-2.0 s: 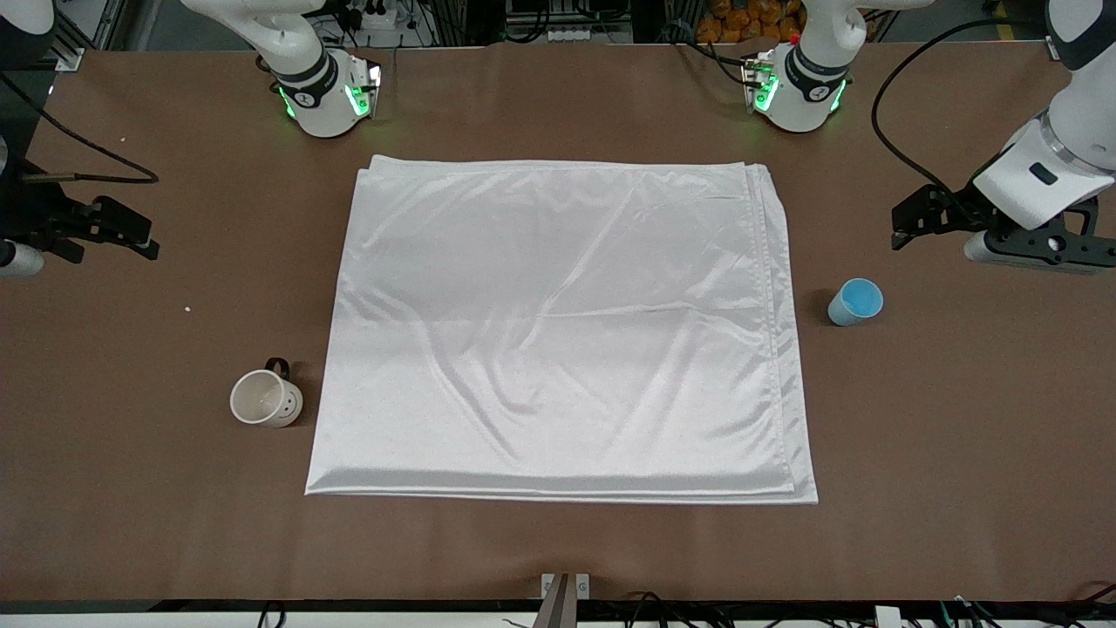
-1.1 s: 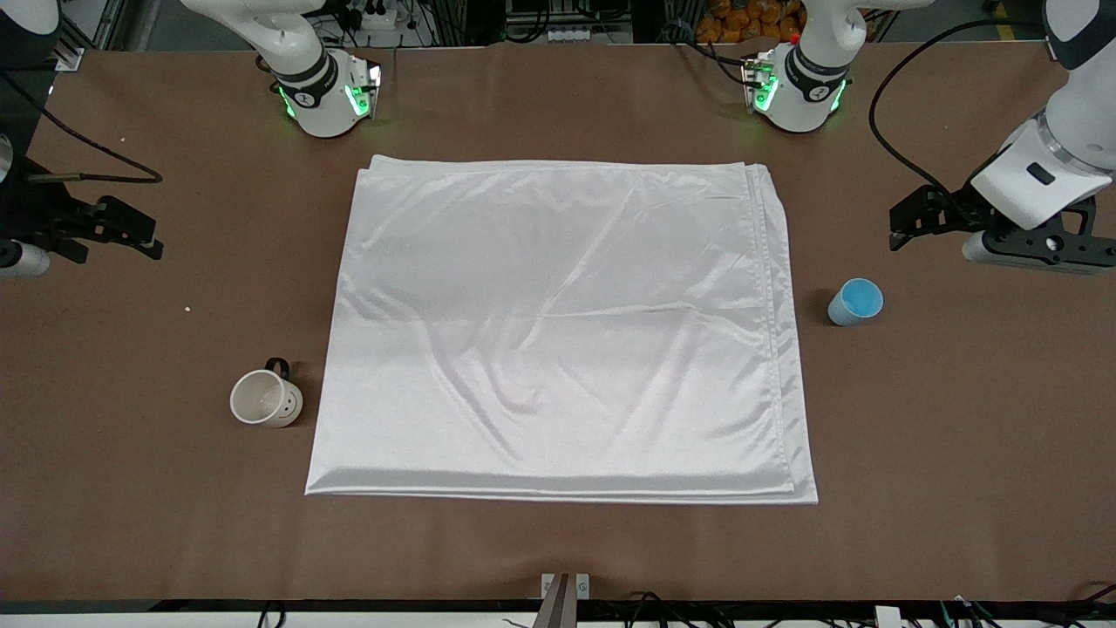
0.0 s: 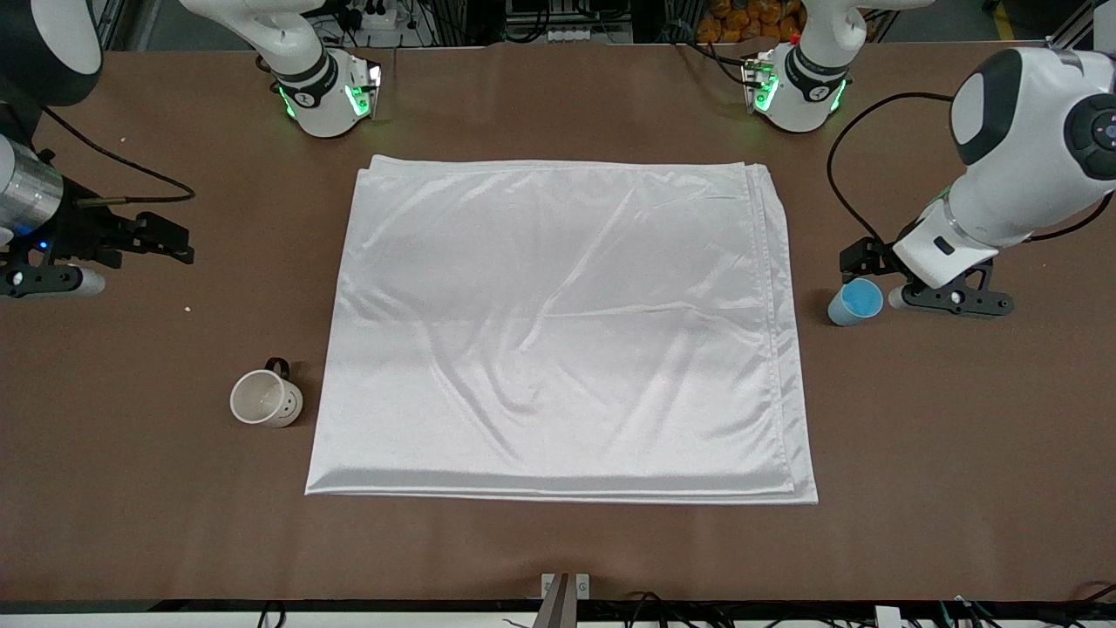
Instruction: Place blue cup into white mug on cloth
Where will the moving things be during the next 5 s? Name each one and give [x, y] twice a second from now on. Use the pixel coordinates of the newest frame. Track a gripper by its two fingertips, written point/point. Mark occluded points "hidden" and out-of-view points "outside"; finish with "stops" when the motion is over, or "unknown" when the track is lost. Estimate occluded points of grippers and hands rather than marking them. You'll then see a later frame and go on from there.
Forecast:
white mug: [267, 396] [267, 396] [267, 396] [267, 396] [267, 396] [267, 396] [267, 396] [267, 396] [265, 405] [270, 411] [295, 406]
blue cup: [854, 302] [854, 302] [854, 302] [854, 302] [854, 302] [854, 302] [854, 302] [853, 307] [866, 321] [890, 331] [894, 313]
robot's left gripper: [845, 280]/[905, 287] [820, 291]/[873, 297] [816, 292]/[866, 295] [810, 293]/[858, 295] [805, 297]/[850, 299] [808, 296]/[851, 298] [821, 298]/[845, 300] [836, 305]/[838, 305] [849, 319]/[851, 319] [882, 325]/[884, 325] [873, 301]/[876, 301]
robot's right gripper: [123, 261]/[189, 257] [132, 270]/[195, 268] [174, 279]/[231, 277] [199, 290]/[252, 289] [224, 315]/[273, 315] [239, 341]/[285, 340] [238, 357]/[283, 357] [245, 370]/[284, 370] [261, 376]/[270, 376] [263, 384]/[273, 383] [278, 377]/[288, 375]

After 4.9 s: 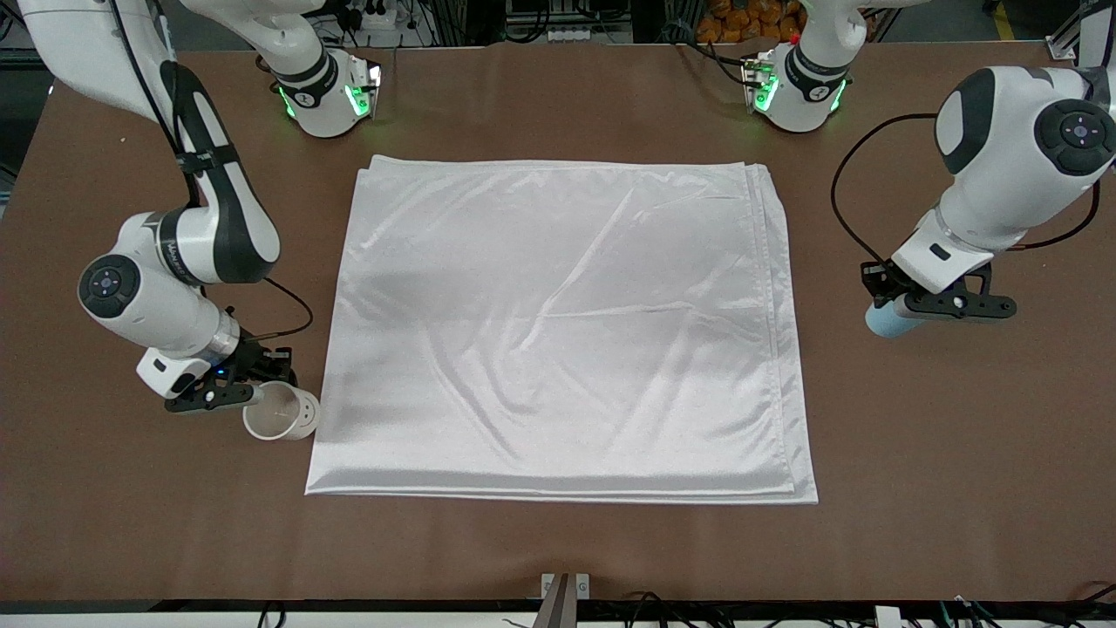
white mug: [281, 408] [351, 399] [450, 365] [514, 349] [541, 342] [559, 339] stops
blue cup: [895, 314] [889, 309] [889, 309] [886, 309] [871, 308] [854, 311] [805, 320] [718, 328] hidden hidden hidden
robot's left gripper: [877, 304]/[880, 304] [872, 300]/[874, 300] [872, 300]/[874, 300] [869, 300]/[871, 300] [855, 298]/[857, 298] [834, 299]/[837, 299] [794, 309]/[796, 309] [702, 320]/[704, 320] [604, 324]/[606, 324] [562, 315]/[564, 315] [557, 323]/[559, 322]
robot's right gripper: [272, 380]/[282, 378] [342, 368]/[353, 367] [446, 333]/[456, 333] [513, 319]/[523, 319] [546, 310]/[556, 311] [559, 309]/[569, 310] [541, 310]/[584, 315] [450, 288]/[508, 296] [290, 291]/[356, 291] [176, 297]/[244, 297] [147, 298]/[215, 298]

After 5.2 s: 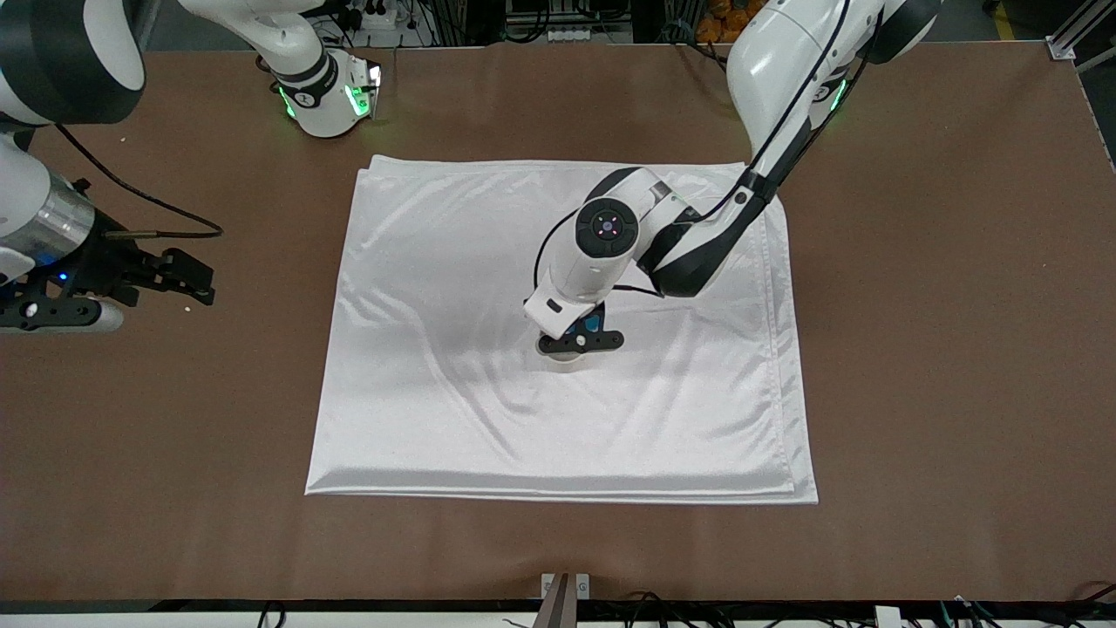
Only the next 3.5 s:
robot's left gripper: [552, 322]/[554, 322] [545, 327]/[556, 326] [537, 324]/[584, 319] [630, 301]/[686, 289] [736, 264]/[800, 257] [824, 224]/[893, 224] [860, 218]/[934, 217] [858, 232]/[931, 231]
robot's right gripper: [138, 299]/[208, 298] [92, 294]/[162, 289] [71, 267]/[144, 262] [78, 260]/[152, 255] [85, 251]/[158, 245] stops

